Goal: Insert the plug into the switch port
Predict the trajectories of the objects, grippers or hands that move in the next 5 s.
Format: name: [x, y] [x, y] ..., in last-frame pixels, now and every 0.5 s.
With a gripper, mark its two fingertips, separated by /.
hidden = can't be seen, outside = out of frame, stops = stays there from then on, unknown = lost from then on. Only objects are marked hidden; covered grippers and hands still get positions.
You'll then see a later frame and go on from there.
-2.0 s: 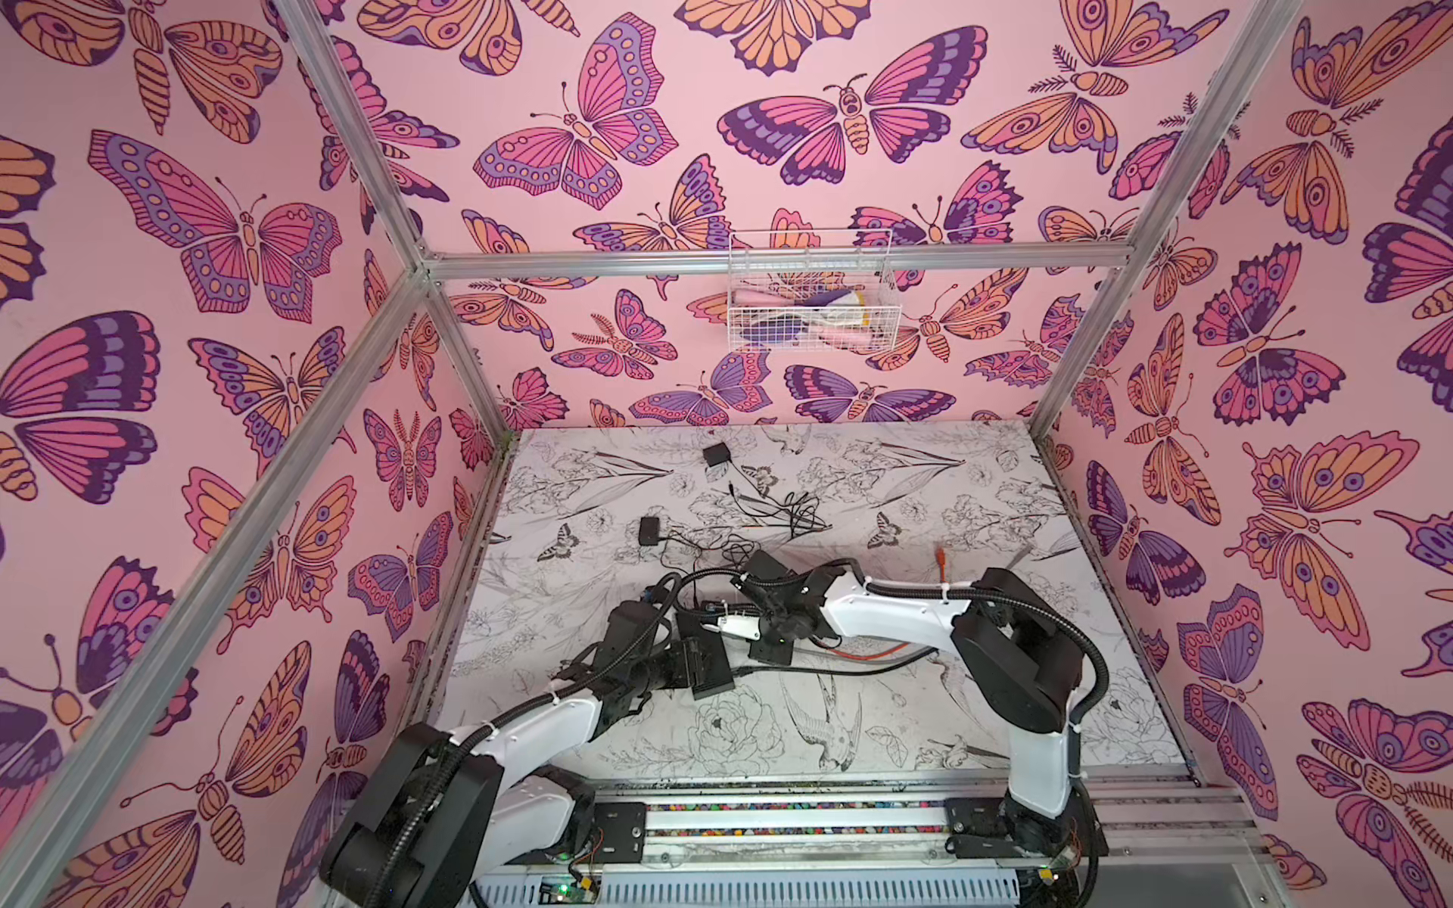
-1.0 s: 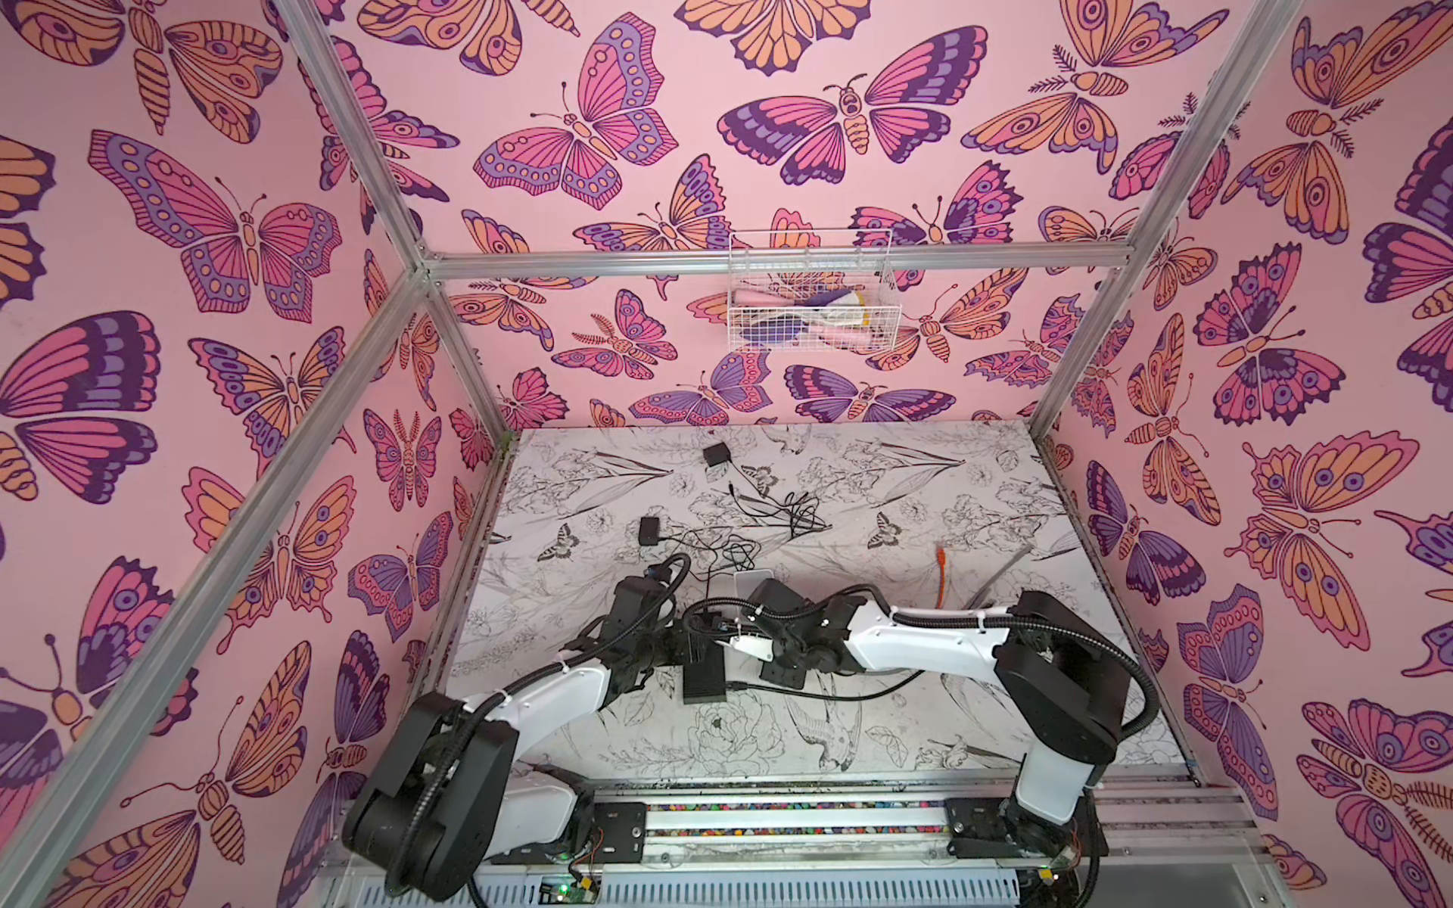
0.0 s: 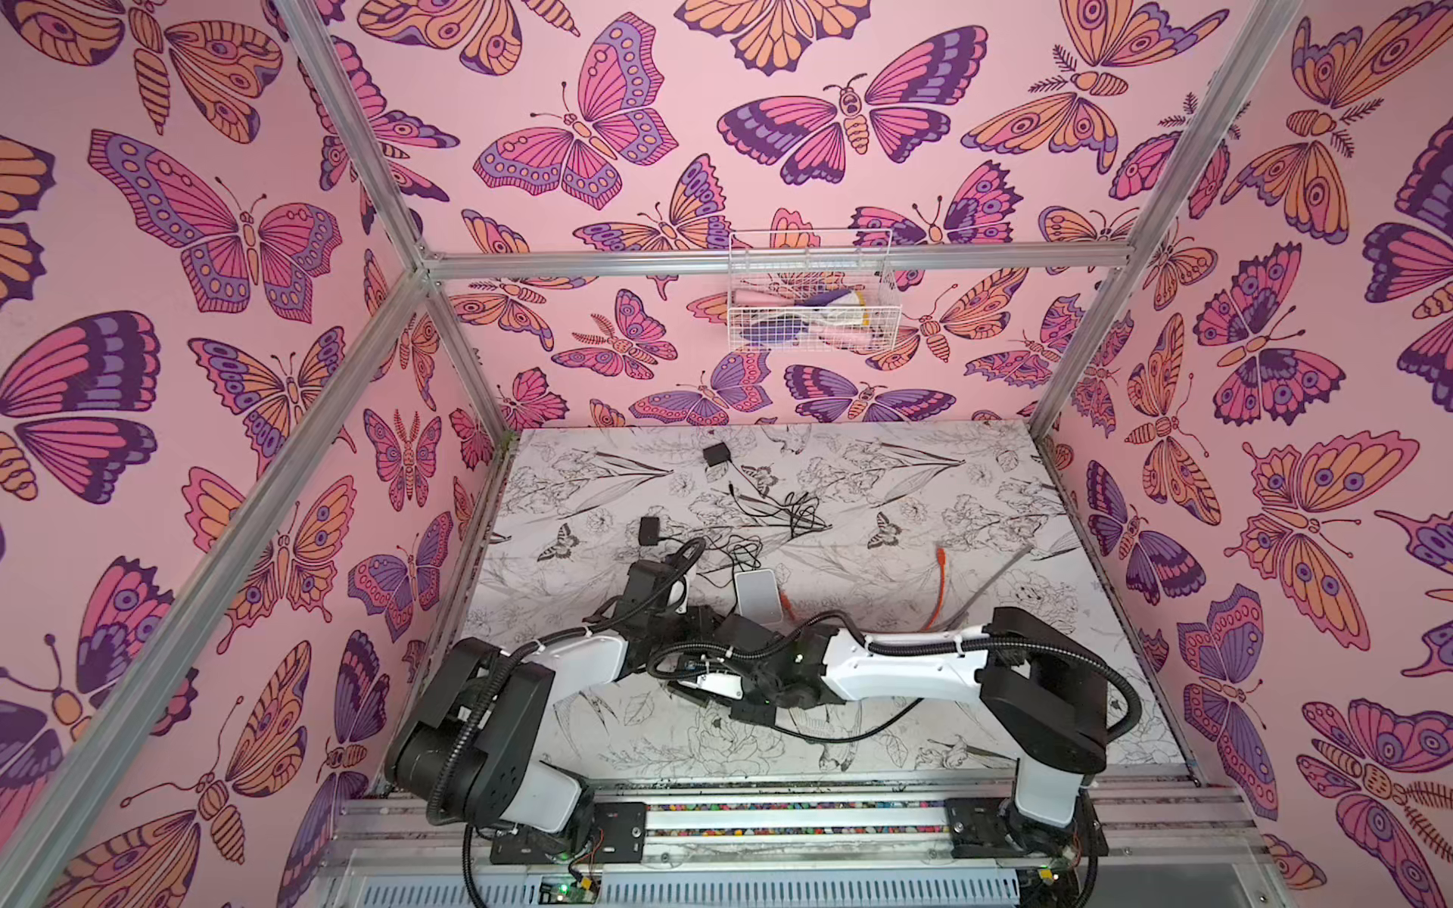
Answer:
left gripper: [713, 620]/[702, 649] [698, 635]/[691, 662] [694, 640]/[687, 667] [692, 642]/[686, 670] [691, 646]/[684, 673] stops
right gripper: [733, 713]/[745, 720] [757, 691]/[768, 698] [754, 692]/[765, 698] [748, 691]/[760, 698] [744, 688]/[755, 695] [741, 688]/[752, 695] [738, 688]/[750, 695] [736, 686]/[747, 693] stops

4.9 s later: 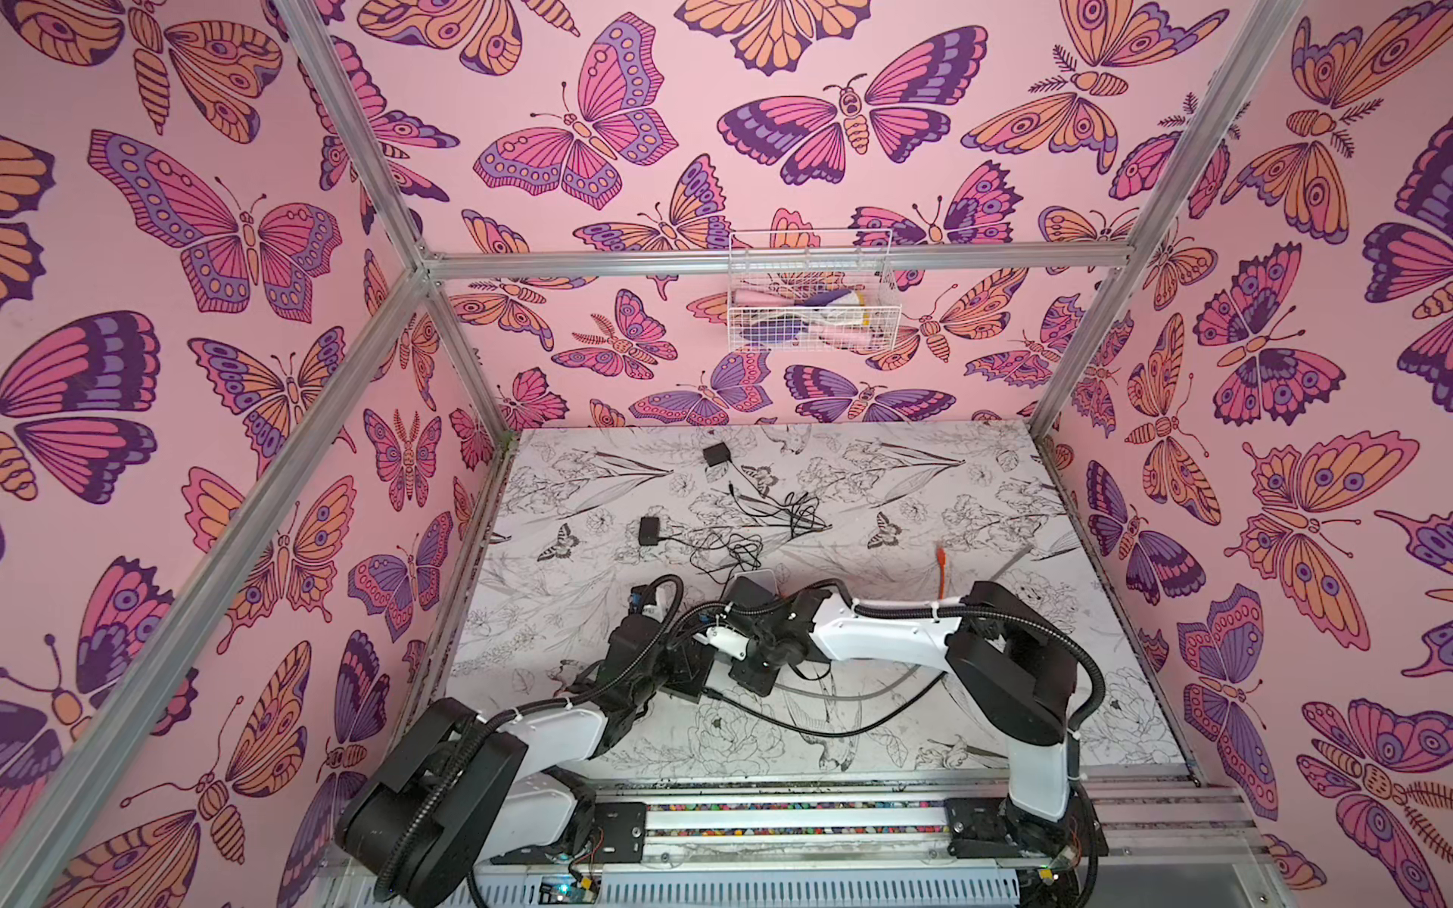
black network switch: [690, 658] [685, 655] [686, 654] [688, 655] [687, 656] [679, 654] [663, 646] [642, 637] stops
black ethernet cable: [856, 731] [856, 720] [856, 712] [856, 708] [855, 708] [849, 711] [836, 713] [820, 713] stops
gray ethernet cable: [869, 690] [868, 688] [867, 684] [867, 681] [866, 682] [860, 686] [847, 690] [829, 693] stops
left gripper: [695, 651]/[690, 683] [688, 646]/[687, 680] [687, 646]/[687, 680] [699, 639]/[697, 674] [737, 634]/[729, 672] [741, 648]/[732, 685] [716, 642]/[708, 677] [699, 623]/[693, 657] [701, 595]/[694, 630] [679, 595]/[671, 632] [677, 599]/[668, 638]
right gripper: [733, 676]/[745, 683] [730, 669]/[741, 678] [733, 661]/[745, 671] [748, 646]/[764, 661] [779, 617]/[799, 642] [794, 601]/[813, 632] [800, 599]/[818, 632] [795, 592]/[812, 624] [773, 575]/[786, 602] [751, 535]/[761, 556] [738, 494]/[748, 512]

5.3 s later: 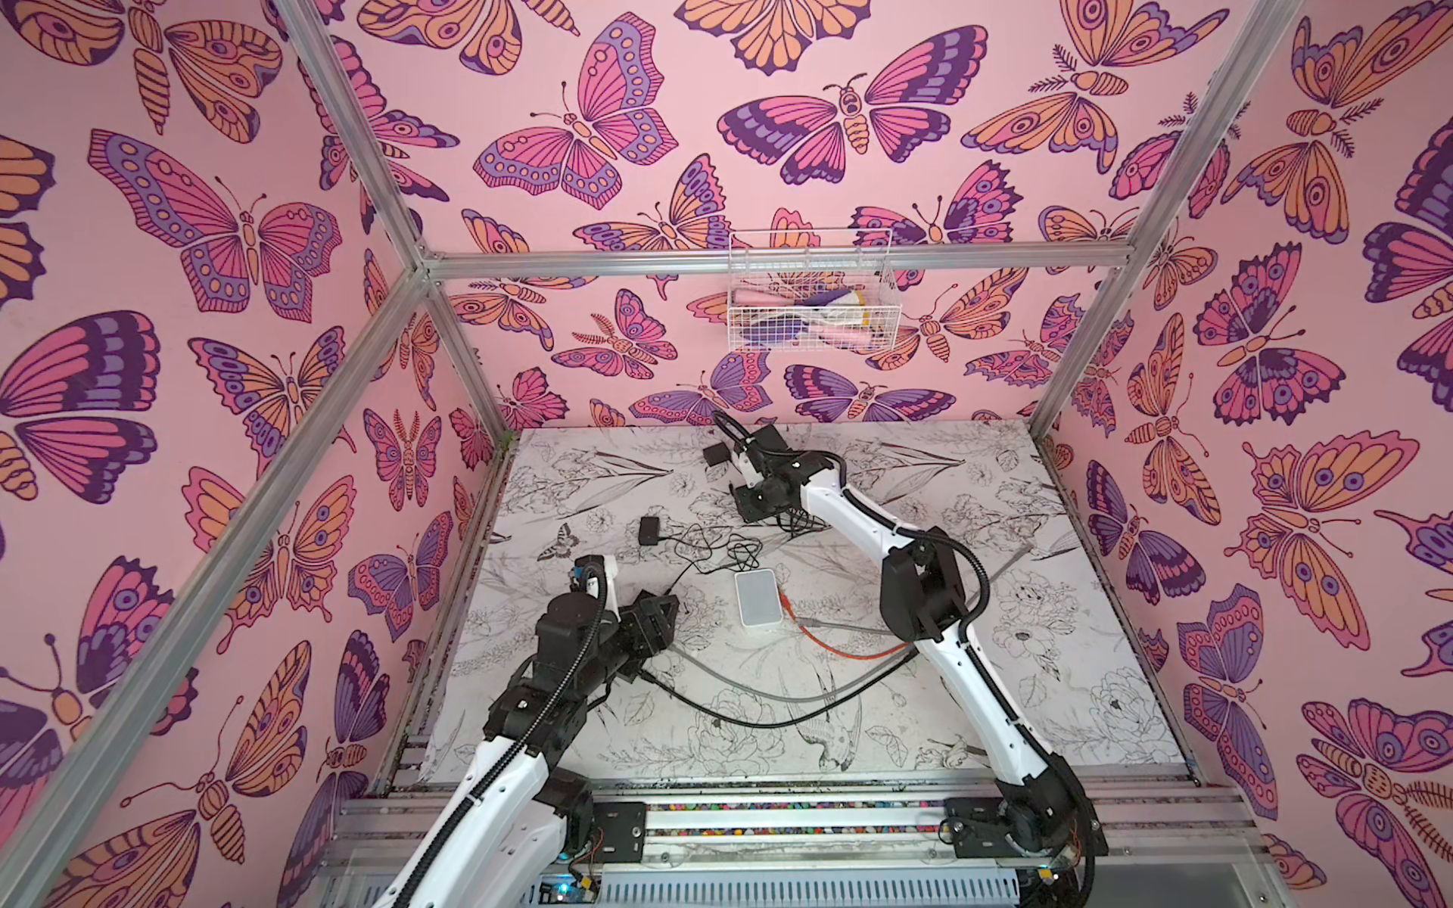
black barrel plug: [758, 520] [772, 533] [813, 561] [825, 569] [813, 567] [797, 569] [791, 564] [794, 570] [803, 579] [810, 600] [808, 615]
left gripper: [677, 599]/[668, 638] [678, 600]/[669, 638] [687, 601]/[678, 639] [697, 598]/[688, 635] [696, 597]/[687, 633] [695, 596]/[685, 633] [693, 597]/[682, 636] [694, 599]/[682, 637] [713, 596]/[696, 632] [745, 589]/[723, 624] [761, 586]/[739, 617]
right gripper: [738, 506]/[749, 522] [762, 529]/[771, 535] [808, 559]/[818, 563] [821, 567]/[830, 572] [809, 565]/[818, 570] [792, 567]/[801, 573] [787, 562]/[796, 567] [790, 567]/[799, 572] [799, 576]/[808, 582] [805, 595]/[814, 603] [801, 615]/[810, 623]

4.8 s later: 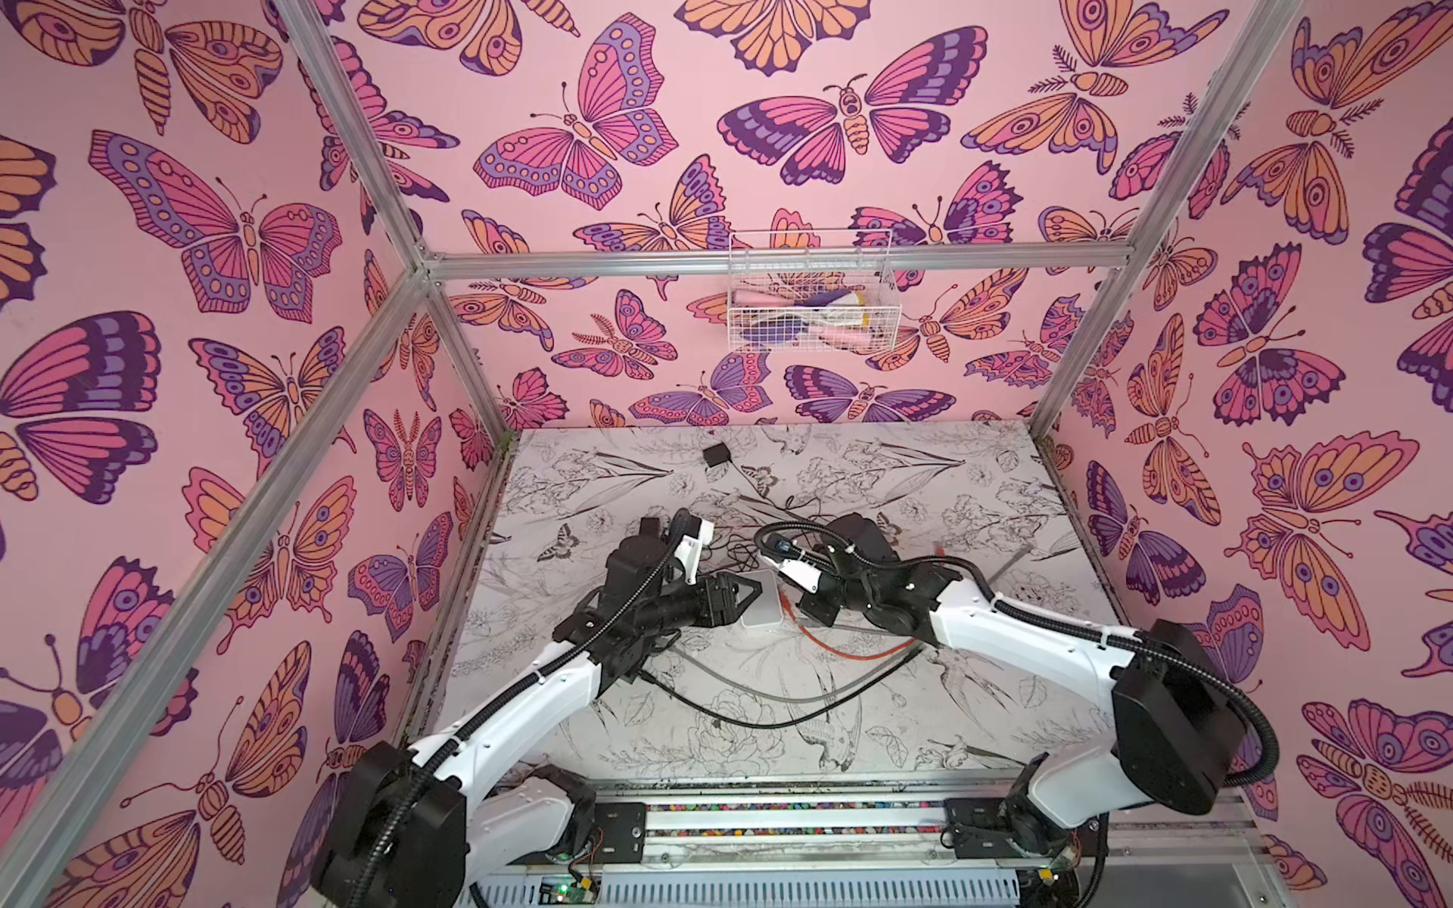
black barrel plug: [808, 615] hidden hidden hidden hidden [788, 590] [802, 590] [812, 573] [805, 571] [797, 572] [792, 572]
left gripper: [761, 586]/[738, 617] [761, 587]/[741, 617] [760, 588]/[742, 617] [758, 588]/[742, 615] [756, 588]/[740, 615] [756, 584]/[744, 605] [762, 585]/[754, 602] [775, 586]/[768, 602] stops
right gripper: [804, 611]/[813, 620] [798, 621]/[807, 629] [795, 627]/[804, 634] [795, 629]/[804, 636] [795, 629]/[804, 636] [791, 586]/[798, 596] [810, 585]/[813, 594] [813, 572]/[817, 581] [805, 570]/[808, 579] [795, 570]/[798, 579] [790, 569]/[792, 578]

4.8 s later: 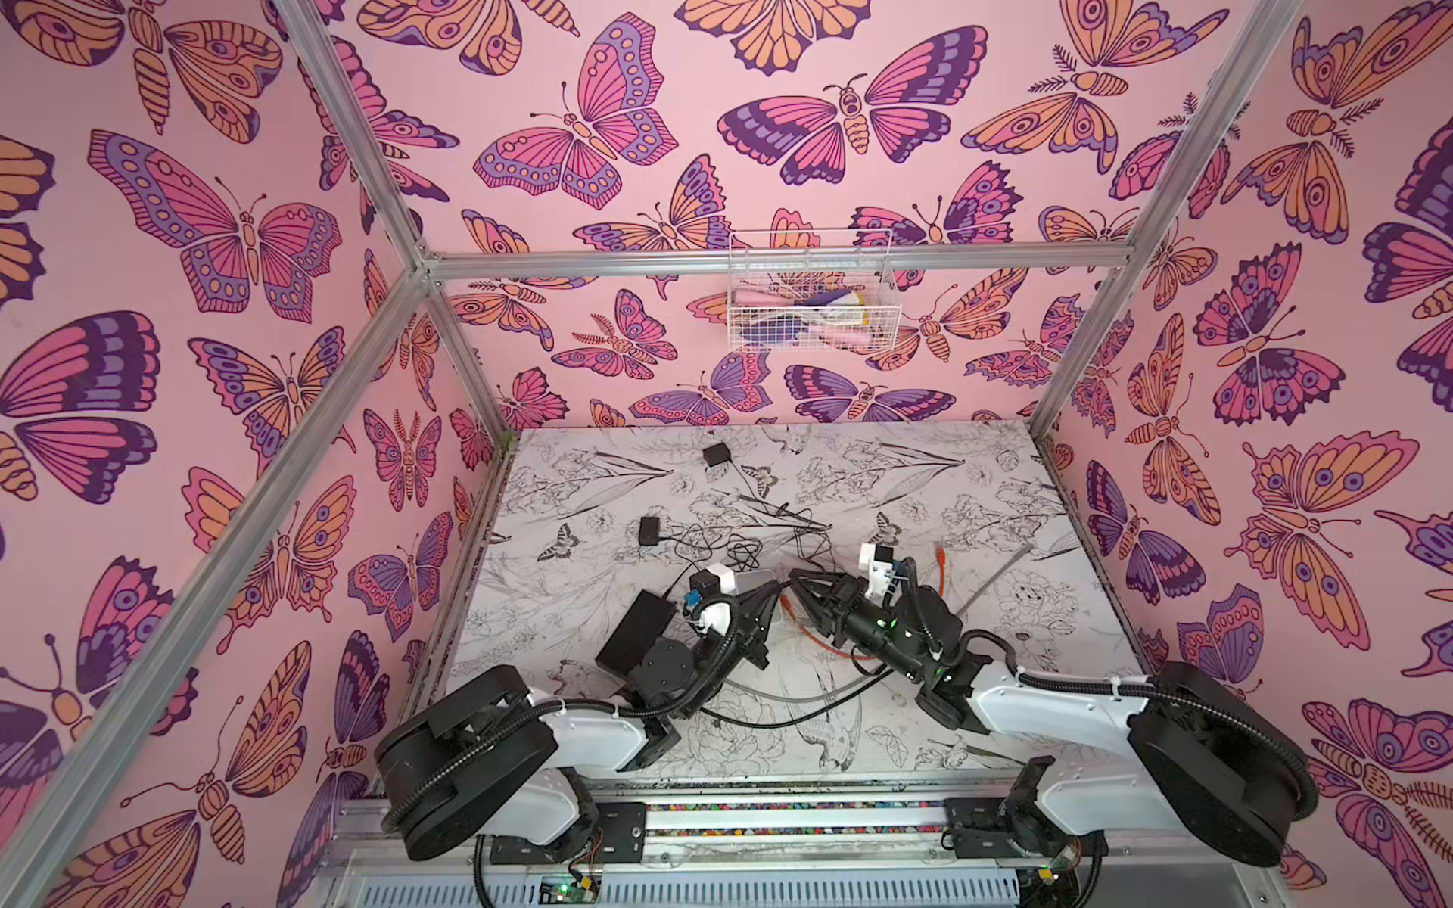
black barrel plug: [792, 572] [792, 571] [792, 570] [795, 570] [860, 563] [876, 577] [888, 572] [899, 578] [909, 583] [909, 578] [887, 563]
left gripper: [779, 581]/[772, 599] [782, 582]/[774, 601] [785, 583]/[776, 603] [758, 574]/[792, 592] [767, 549]/[772, 595] [776, 588]/[774, 627] [795, 583]/[790, 622] [797, 586]/[789, 622] [799, 587]/[787, 623] [789, 596]/[773, 634] [758, 613]/[773, 653]
right gripper: [790, 570]/[792, 579] [790, 569]/[792, 578] [790, 568]/[792, 577] [795, 567]/[797, 577] [863, 556]/[865, 565] [879, 570]/[881, 579] [888, 565]/[890, 574] [901, 572]/[904, 581] [911, 575]/[913, 584] [912, 569]/[914, 578] [888, 553]/[890, 563]

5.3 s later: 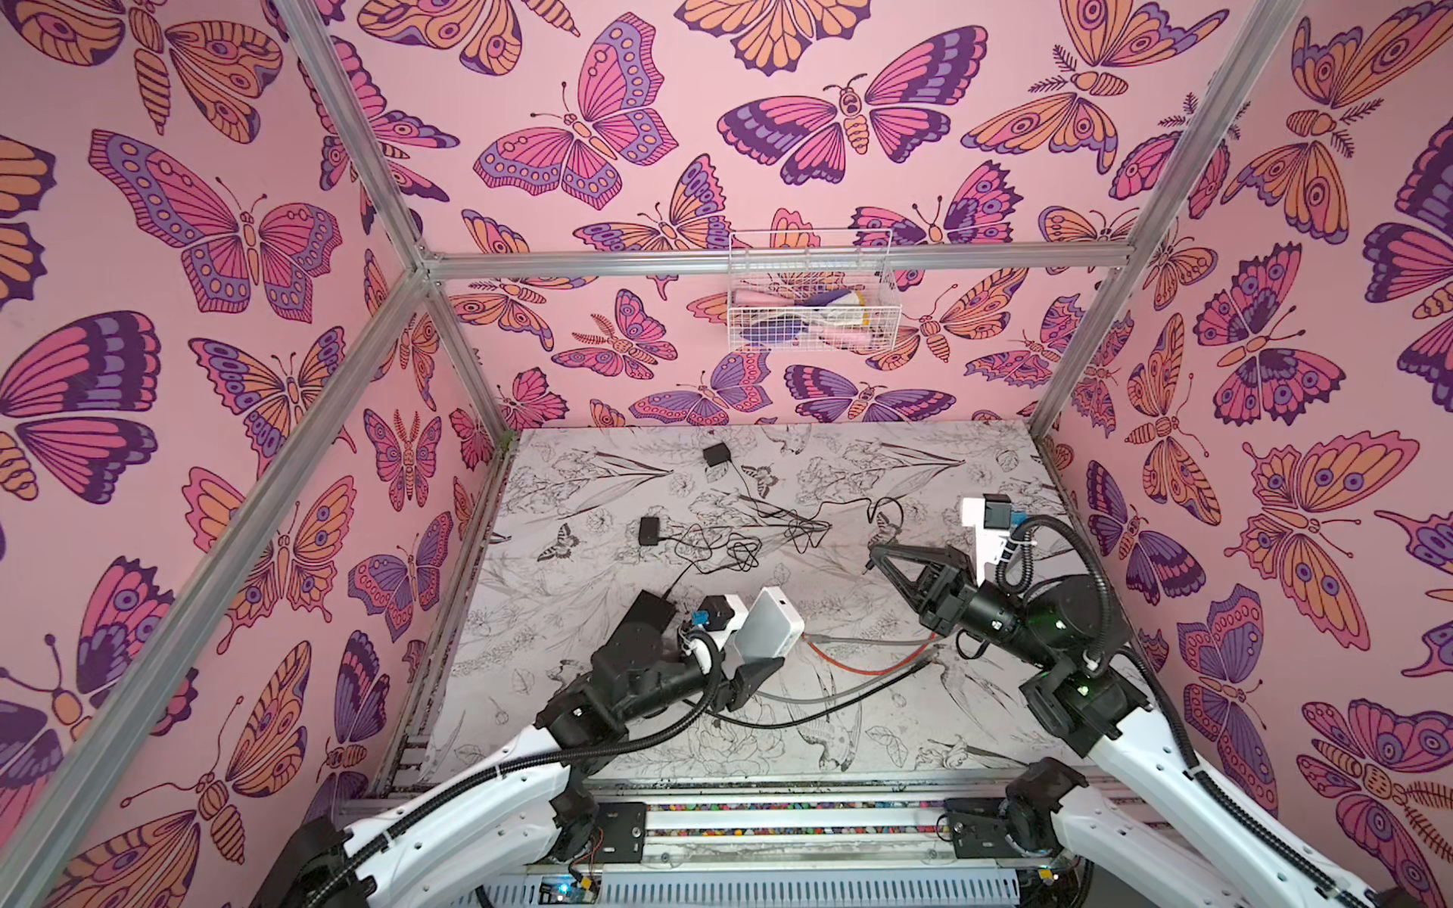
white network switch: [770, 627] [776, 651] [778, 667] [776, 669] [774, 668] [774, 669] [770, 667] stops
black barrel plug: [869, 556] [831, 603] [801, 629] [788, 634] [785, 636] [784, 636] [783, 636] [781, 636] [778, 635] [774, 633] [767, 629]
left gripper: [742, 622]/[783, 661] [755, 636]/[786, 693] [761, 646]/[787, 712] [760, 648]/[785, 715] [758, 647]/[783, 715] [758, 649]/[783, 715] [754, 647]/[779, 715] stops
right gripper: [869, 547]/[872, 556] [831, 595]/[833, 604] [801, 621]/[803, 630] [788, 626]/[791, 635] [785, 629]/[787, 638] [784, 629]/[786, 638] [783, 629]/[785, 638] [781, 629]/[783, 638] [778, 629]/[780, 640] [774, 628]/[776, 638] [767, 624]/[770, 633]

